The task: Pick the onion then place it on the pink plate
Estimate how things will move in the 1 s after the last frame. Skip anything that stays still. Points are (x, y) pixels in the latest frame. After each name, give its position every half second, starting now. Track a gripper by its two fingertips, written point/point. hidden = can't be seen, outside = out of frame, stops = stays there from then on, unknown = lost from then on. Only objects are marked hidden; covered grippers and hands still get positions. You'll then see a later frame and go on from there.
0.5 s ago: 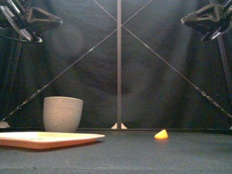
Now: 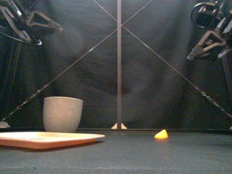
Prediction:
left gripper: (62, 29)/(61, 31) (63, 31)/(62, 33) (64, 34)/(62, 36)

